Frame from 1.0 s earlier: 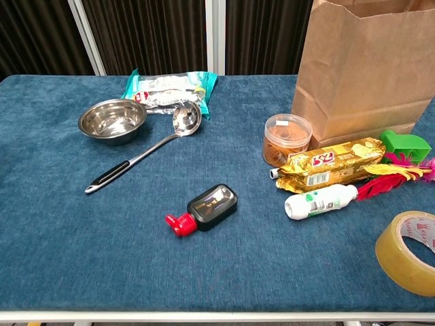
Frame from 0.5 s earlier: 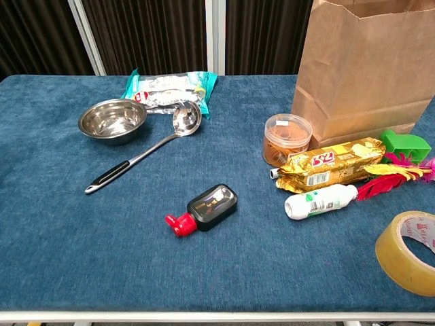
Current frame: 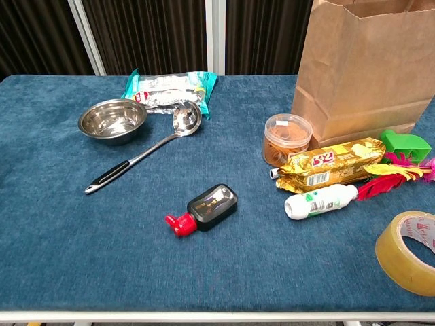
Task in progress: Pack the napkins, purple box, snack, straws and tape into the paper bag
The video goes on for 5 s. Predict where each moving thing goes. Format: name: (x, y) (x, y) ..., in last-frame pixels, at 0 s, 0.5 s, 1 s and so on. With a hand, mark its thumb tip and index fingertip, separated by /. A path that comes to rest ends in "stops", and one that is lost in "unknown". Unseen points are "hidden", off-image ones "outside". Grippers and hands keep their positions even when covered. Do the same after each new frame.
clear pack of white straws: hidden hidden (408, 1) (398, 3) (396, 23) (389, 48) stops
black robot hand: outside outside outside outside outside outside outside (412, 109)/(366, 34) (424, 128)/(403, 96) outside outside

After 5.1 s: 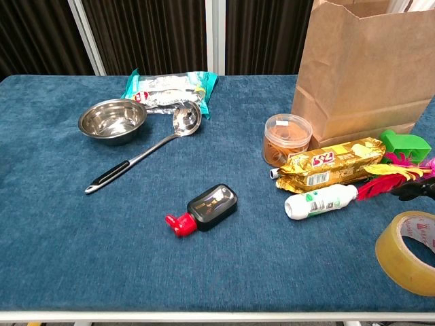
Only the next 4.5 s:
roll of yellowish packing tape: (416, 253) (413, 251) (394, 205) (374, 142) hidden (381, 1) hidden hidden hidden hidden
clear pack of white straws: (389, 48) (389, 48) (389, 48) (389, 48) (389, 48) (389, 48) (391, 48) (371, 49) stops
black robot hand: outside outside (414, 245)/(359, 173) (389, 186)/(336, 107) outside outside outside outside outside outside

